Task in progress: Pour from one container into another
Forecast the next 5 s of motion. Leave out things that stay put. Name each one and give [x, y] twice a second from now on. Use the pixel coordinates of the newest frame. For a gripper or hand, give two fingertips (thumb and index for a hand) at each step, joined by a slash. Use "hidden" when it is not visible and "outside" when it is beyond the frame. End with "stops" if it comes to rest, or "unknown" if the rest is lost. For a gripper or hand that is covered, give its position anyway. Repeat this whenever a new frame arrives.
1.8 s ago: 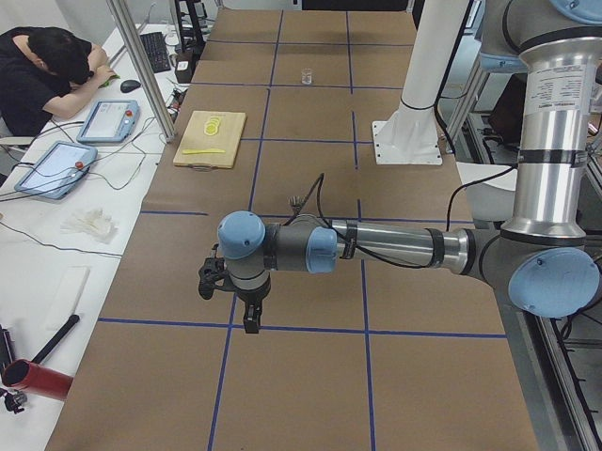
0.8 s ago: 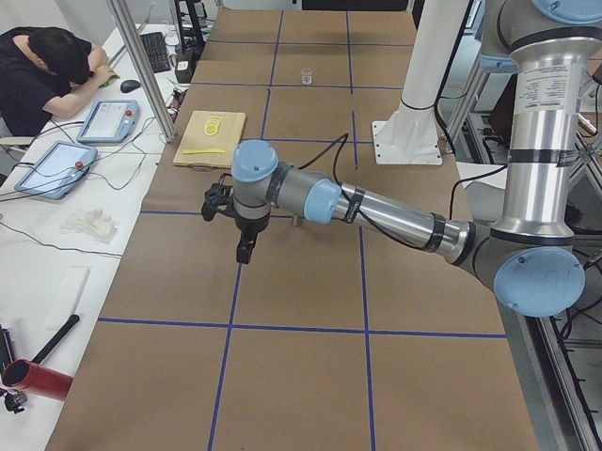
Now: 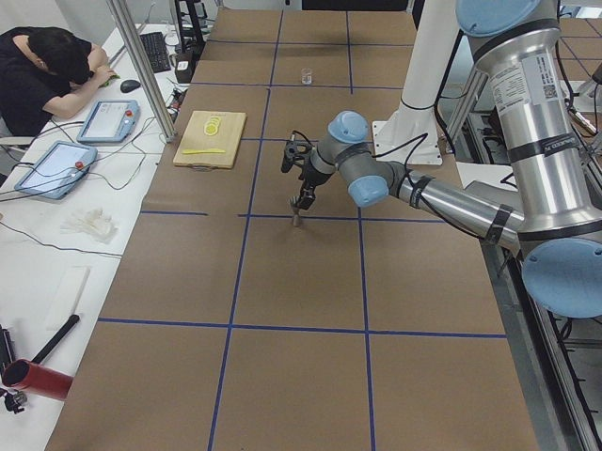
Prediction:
steel jigger: [296, 211] [296, 211] [296, 211] [296, 211] [296, 211] [296, 211] [296, 211] [296, 211] [296, 211] [295, 208] [291, 200]
human hand on the left: [109, 71]/[117, 75] [109, 71]/[117, 75] [109, 71]/[117, 75] [109, 71]/[117, 75] [95, 75]/[97, 79] [74, 80]/[70, 86] [74, 78]/[70, 86] [84, 76]/[83, 83] [98, 73]/[103, 77] [106, 71]/[114, 74] [105, 70]/[114, 74]
human hand on the right: outside outside outside outside outside [107, 70]/[117, 75] [107, 70]/[116, 74] [91, 78]/[97, 85] [67, 92]/[68, 102] [54, 100]/[52, 111] [54, 100]/[52, 112]
robot's left gripper: [297, 207]/[301, 182] [320, 203]/[319, 181] [327, 208]/[322, 188] [317, 210]/[311, 192] [310, 218]/[302, 200] [306, 223]/[300, 204] [303, 223]/[298, 205] [300, 222]/[296, 205] [297, 224]/[292, 207] [293, 221]/[290, 206] [287, 216]/[286, 209]

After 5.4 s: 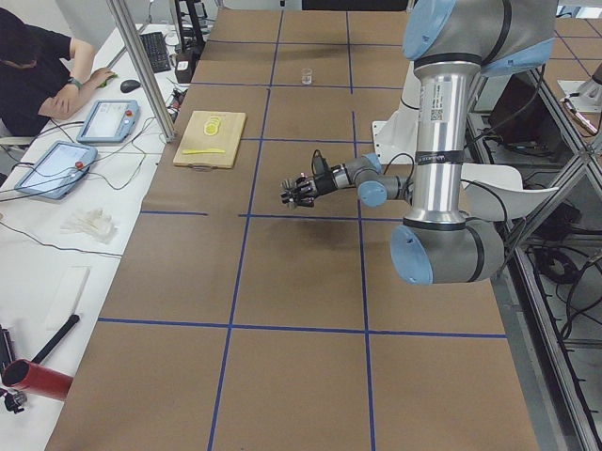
steel jigger: [289, 194] [286, 177] [283, 160] [283, 145] [285, 133] [287, 122] [288, 116] [288, 117] stops
human hand on the left: [104, 70]/[113, 73] [71, 73]/[76, 80] [39, 76]/[39, 87] [23, 80]/[23, 91] [25, 83]/[24, 93] [26, 86]/[26, 95] [28, 85]/[28, 94] [31, 82]/[30, 91] [33, 84]/[33, 93] [35, 88]/[38, 97] [37, 92]/[42, 101]
human hand on the right: [54, 101]/[53, 113] [73, 88]/[77, 97] [92, 76]/[100, 81] [102, 69]/[112, 73] [102, 69]/[112, 73] [102, 69]/[112, 73] [102, 69]/[112, 73] [102, 69]/[112, 73] [84, 75]/[89, 80] [64, 84]/[61, 89] [44, 91]/[35, 97]
robot's left gripper: [283, 202]/[282, 198] [281, 177]/[281, 173] [277, 170]/[279, 166] [278, 150]/[280, 146] [278, 128]/[280, 124] [284, 125]/[287, 122] stops
robot's right gripper: [284, 9]/[287, 3] [284, 16]/[286, 9] [294, 29]/[296, 22] [303, 40]/[304, 33] [304, 48]/[304, 41] [307, 54]/[306, 45] [311, 64]/[310, 53] [312, 71]/[311, 60] [312, 75]/[311, 65] [312, 81]/[310, 70] [311, 83]/[310, 72]

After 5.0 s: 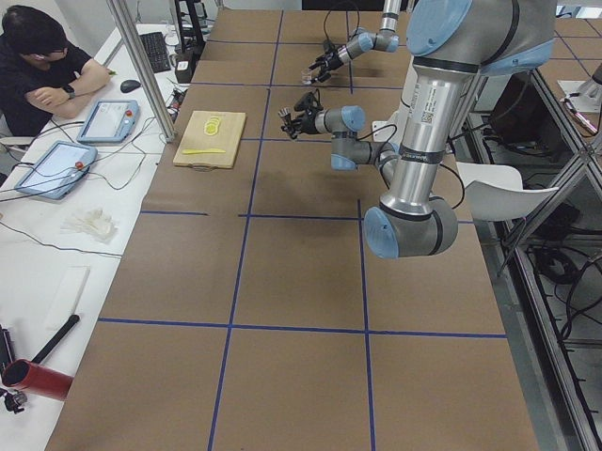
steel jigger: [286, 120] [286, 121] [286, 121] [286, 122] [286, 123] [286, 123] [286, 122] [287, 119] [288, 116] [292, 114] [295, 112]
small clear glass: [307, 76] [307, 76] [307, 76] [307, 76] [305, 76] [303, 75] [298, 72] [290, 67] [282, 61] stops
human hand on the left: [37, 92]/[41, 101] [40, 93]/[44, 102] [43, 93]/[47, 104] [46, 94]/[50, 105] [46, 94]/[50, 106] [47, 95]/[51, 106] [48, 94]/[53, 105] [49, 93]/[56, 102] [50, 92]/[60, 100] [47, 92]/[58, 99] [44, 91]/[55, 98]
human hand on the right: [44, 91]/[35, 97] [45, 91]/[36, 98] [47, 92]/[38, 99] [48, 92]/[39, 100] [48, 92]/[40, 100] [49, 93]/[40, 100] [49, 92]/[43, 101] [50, 90]/[47, 101] [51, 88]/[52, 101] stops
robot's right gripper: [311, 83]/[310, 72] [308, 85]/[307, 73] [306, 83]/[304, 72] [305, 84]/[304, 72] [303, 85]/[302, 76] [301, 84]/[300, 78] [296, 79]/[295, 74] [288, 73]/[285, 66] [281, 71]/[277, 64] [280, 67]/[275, 58] [278, 68]/[272, 58]

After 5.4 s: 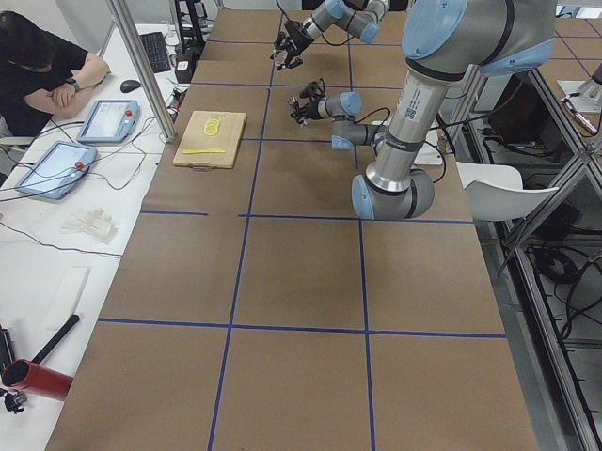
small clear glass: [279, 60] [281, 64] [282, 68] [284, 71] [285, 72] stops
human hand on the left: [42, 91]/[54, 98] [42, 91]/[52, 98] [42, 91]/[51, 99] [48, 89]/[56, 97] [74, 78]/[83, 84] [98, 69]/[107, 73] [63, 74]/[70, 79] [27, 79]/[33, 85] [11, 81]/[16, 89] stops
human hand on the right: [52, 92]/[55, 104] [51, 92]/[50, 103] [51, 91]/[46, 102] [49, 91]/[41, 101] [41, 90]/[32, 98] [34, 88]/[22, 95] [26, 83]/[17, 91] [19, 78]/[11, 87] [16, 77]/[8, 86] stops
robot's right gripper: [278, 70]/[272, 60] [279, 76]/[273, 66] [278, 79]/[272, 69] [280, 82]/[274, 72] [281, 82]/[274, 72] [282, 82]/[275, 72] [281, 81]/[275, 71] stops

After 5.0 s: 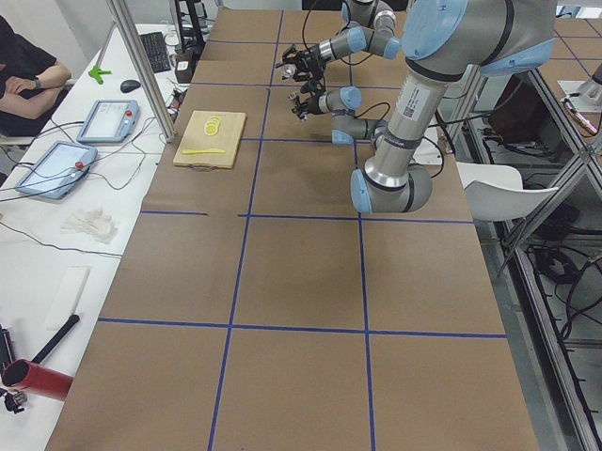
steel jigger: [298, 106] [298, 106] [298, 106] [298, 106] [298, 106] [298, 106] [298, 106] [290, 121] [281, 136] [272, 152] [271, 173]
small clear glass: [289, 71] [289, 71] [290, 71] [289, 69] [288, 67] [284, 65] [281, 62] [282, 60] [283, 57] stops
robot's left gripper: [294, 111]/[297, 109] [294, 112]/[296, 109] [294, 112]/[297, 109] [294, 112]/[297, 109] [294, 112]/[297, 109] [294, 112]/[297, 109] [294, 110]/[296, 107] [289, 111]/[291, 107] [275, 128]/[277, 124] [265, 155]/[266, 151] [263, 183]/[263, 179]
robot's right gripper: [282, 78]/[276, 68] [282, 76]/[276, 66] [282, 76]/[277, 66] [282, 77]/[277, 66] [282, 77]/[277, 66] [279, 74]/[275, 62] [276, 71]/[274, 60] [270, 65]/[269, 57] [273, 62]/[275, 58] [278, 59]/[280, 55] [280, 58]/[282, 54]

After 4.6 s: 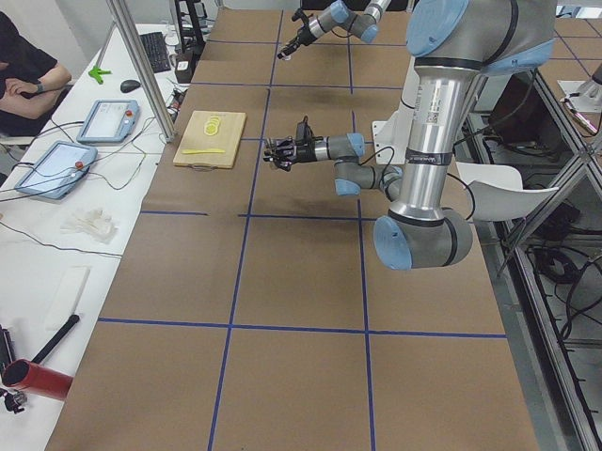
steel jigger: [271, 153] [271, 175] [272, 198] [274, 211] [279, 216] stops
small clear glass: [284, 54] [284, 55] [285, 56] [285, 57] [285, 57] [286, 56] [286, 56] [288, 57] [289, 59] [291, 61] [293, 64]
human hand on the right: [14, 82]/[7, 91] [14, 82]/[7, 91] [14, 82]/[7, 91] [14, 82]/[6, 92] [14, 83]/[6, 92] [15, 83]/[6, 92] [15, 83]/[7, 92] [16, 83]/[8, 92] [17, 83]/[9, 91] [19, 85]/[13, 95] [22, 89]/[18, 100]
robot's left gripper: [264, 158]/[265, 154] [262, 186]/[263, 182] [262, 209]/[262, 204] [266, 221]/[266, 217] [271, 222]/[271, 217] [273, 222]/[273, 217] [274, 222]/[274, 216] [275, 224]/[275, 214] [281, 230]/[281, 210] [289, 232]/[291, 212] [298, 232]/[301, 213]
robot's right gripper: [279, 58]/[281, 55] [280, 59]/[282, 54] [281, 61]/[282, 56] [281, 62]/[282, 57] [281, 62]/[282, 57] [281, 62]/[282, 57] [282, 61]/[283, 56] [284, 62]/[284, 56] [286, 64]/[287, 59] [288, 67]/[288, 62] [289, 69]/[289, 63]

